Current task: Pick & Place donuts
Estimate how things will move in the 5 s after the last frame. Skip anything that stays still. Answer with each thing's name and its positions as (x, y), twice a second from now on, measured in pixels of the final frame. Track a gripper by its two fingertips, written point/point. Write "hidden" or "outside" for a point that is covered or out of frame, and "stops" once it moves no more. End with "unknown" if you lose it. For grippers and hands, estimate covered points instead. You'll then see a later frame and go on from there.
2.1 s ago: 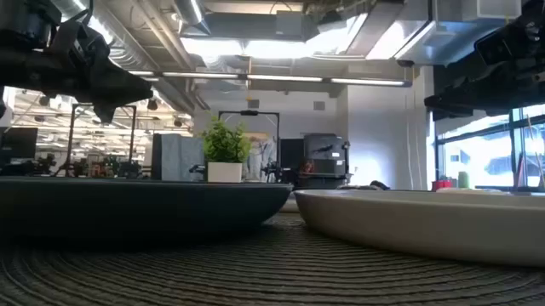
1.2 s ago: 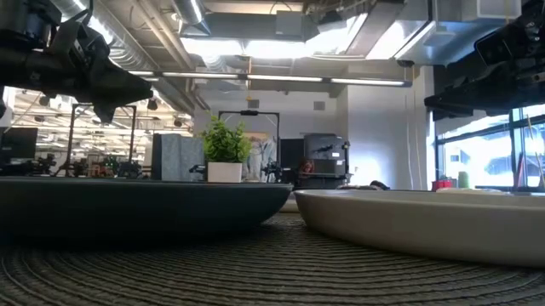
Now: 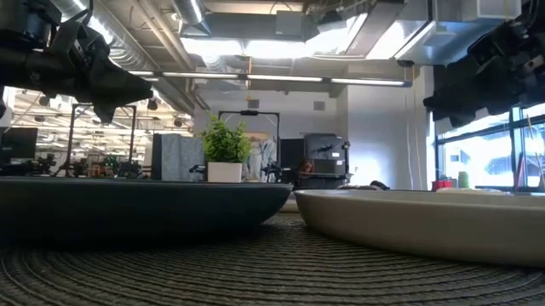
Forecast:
white iced donut: (471, 200) (471, 200) (471, 200) (473, 200) (478, 200) (482, 201) (482, 201) (474, 191) (429, 106) (412, 114) (405, 151)
robot's right gripper: (431, 98)/(423, 105) (409, 114)/(410, 118) (446, 189)/(456, 191) (451, 178)/(459, 181) (463, 173)/(475, 176) (481, 193)/(494, 194) (482, 198)/(489, 198) (483, 192)/(484, 192) (425, 107)/(425, 110) (411, 132)/(413, 136) (411, 179)/(413, 182)

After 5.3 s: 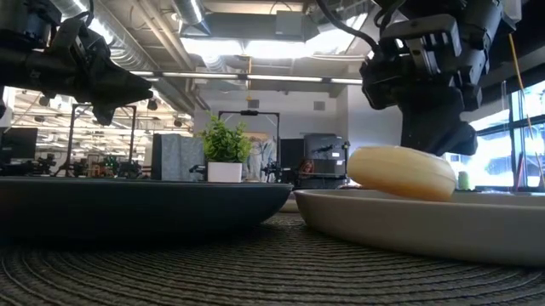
white iced donut: (401, 173) (399, 194) stops
purple iced donut: (285, 201) (285, 201) (285, 201) (285, 201) (285, 201) (285, 201) (285, 201) (284, 201) (281, 198) (253, 177) (209, 143)
robot's left gripper: (153, 95)/(151, 89) (153, 96)/(151, 88) (153, 70)/(150, 60) (184, 44)/(181, 34) (280, 76)/(281, 68) (280, 175)/(282, 172) (283, 189)/(286, 188) (281, 192)/(283, 192) (280, 194)/(282, 193) (281, 193)/(281, 193) (276, 135)/(276, 134)
robot's right gripper: (404, 174)/(405, 177) (401, 169)/(408, 181) (404, 113)/(409, 131) (409, 97)/(412, 111) (415, 110)/(418, 121) stops

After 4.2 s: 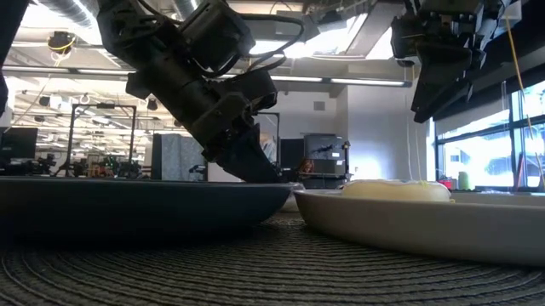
purple iced donut: (279, 197) (236, 163) (192, 129) hidden hidden hidden hidden hidden hidden hidden hidden
robot's left gripper: (280, 194)/(282, 193) (282, 188)/(283, 188) (215, 120)/(215, 119) (162, 165)/(160, 164) (158, 200)/(157, 200) (162, 198)/(161, 197) (163, 198)/(159, 197) (172, 172)/(165, 166) (217, 95)/(216, 83) (234, 82)/(236, 72) (235, 83)/(238, 74)
robot's right gripper: (414, 113)/(417, 122) (414, 113)/(417, 122) (414, 113)/(416, 122) (401, 108)/(405, 118) (399, 108)/(403, 117) (399, 107)/(403, 117) (399, 107)/(403, 117) (395, 104)/(399, 114) (384, 127)/(392, 132) (370, 167)/(379, 169) (365, 195)/(378, 195)

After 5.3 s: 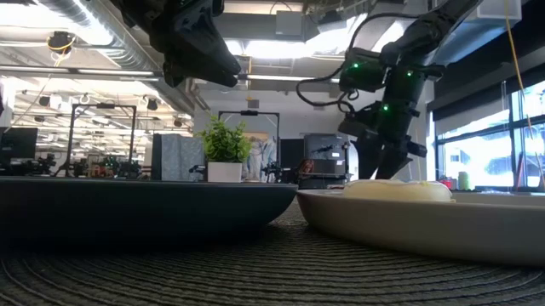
chocolate iced donut: (356, 194) (350, 193) (345, 192) (343, 180) (365, 108) (465, 113) (515, 173) (527, 192) (529, 201) (530, 206) (530, 206)
robot's left gripper: (235, 84)/(238, 74) (236, 84)/(239, 75) (236, 84)/(239, 75) (236, 84)/(238, 75) (236, 85)/(239, 76) (238, 87)/(240, 79) (238, 86)/(240, 78) (238, 86)/(240, 79) (238, 86)/(240, 79) (170, 119)/(171, 111) (96, 148)/(103, 145)
robot's right gripper: (359, 186)/(373, 188) (345, 179)/(360, 184) (346, 189)/(360, 193) (351, 183)/(353, 184) (357, 109)/(358, 112) (468, 111)/(468, 116) (519, 183)/(518, 186) (527, 191)/(526, 194) (526, 183)/(525, 196) (427, 70)/(430, 90) (377, 66)/(382, 78)

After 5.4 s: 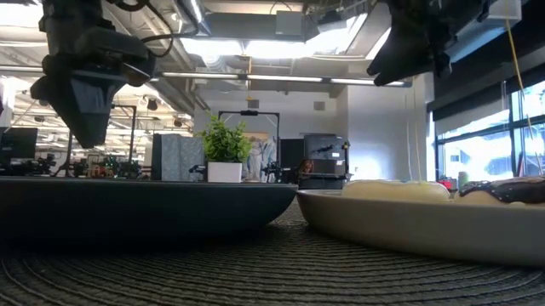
pink donut with chocolate drizzle: hidden hidden hidden hidden (185, 136) (220, 96) (249, 63) (255, 55) stops
robot's left gripper: (90, 148)/(99, 145) (90, 151)/(109, 149) (66, 178)/(88, 178) (72, 192)/(88, 191) (174, 140)/(176, 140) (238, 73)/(240, 72) (239, 73)/(240, 71) (247, 60)/(248, 59) (247, 62)/(248, 60) (247, 59)/(248, 57) (247, 57)/(248, 55)
robot's right gripper: (369, 74)/(375, 84) (367, 76)/(374, 85) (368, 76)/(374, 85) (367, 76)/(374, 85) (333, 38)/(337, 51) outside/(289, 10) outside/(288, 13) (280, 4)/(291, 30) (256, 3)/(270, 28) (257, 26)/(275, 44) (262, 38)/(275, 51)

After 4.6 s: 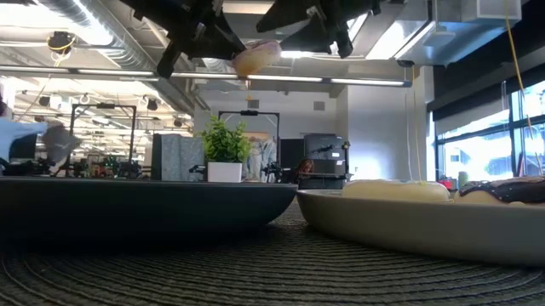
pink donut with chocolate drizzle: (256, 58) (256, 59) (257, 57) (258, 55) (275, 48) (367, 42) (391, 138) (404, 184) (406, 190) (407, 196) (407, 196)
robot's left gripper: (247, 58)/(248, 56) (247, 55)/(249, 53) (251, 49)/(252, 47) (243, 53)/(251, 42) (212, 37)/(219, 23) (209, 49)/(216, 37) (207, 51)/(213, 38) (207, 50)/(213, 37) (207, 51)/(213, 37) (142, 96)/(147, 84) outside
robot's right gripper: (258, 30)/(276, 49) (264, 41)/(275, 52) (270, 48)/(272, 49) (272, 48)/(273, 49) (287, 37)/(287, 39) (372, 42)/(371, 46) (396, 112)/(394, 115) (412, 161)/(410, 162) (420, 149)/(403, 160) (407, 101)/(401, 108) (378, 114)/(375, 122)

